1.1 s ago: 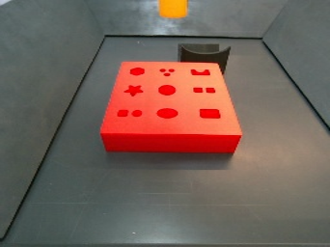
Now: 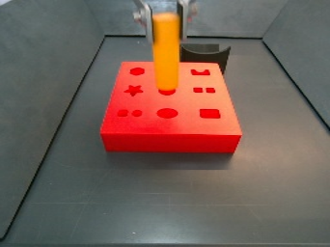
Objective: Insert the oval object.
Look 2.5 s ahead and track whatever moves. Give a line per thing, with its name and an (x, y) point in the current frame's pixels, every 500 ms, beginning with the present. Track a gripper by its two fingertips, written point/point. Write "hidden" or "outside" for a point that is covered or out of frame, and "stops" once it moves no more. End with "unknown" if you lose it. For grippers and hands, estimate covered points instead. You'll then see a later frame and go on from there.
orange oval peg: (167, 52) (171, 70) (173, 84) (169, 89) (167, 100) (166, 109)
robot gripper: (151, 42)/(183, 40) (157, 63)/(187, 61) (160, 78)/(188, 76) (156, 83)/(184, 81) (156, 96)/(181, 94) (155, 106)/(179, 104)

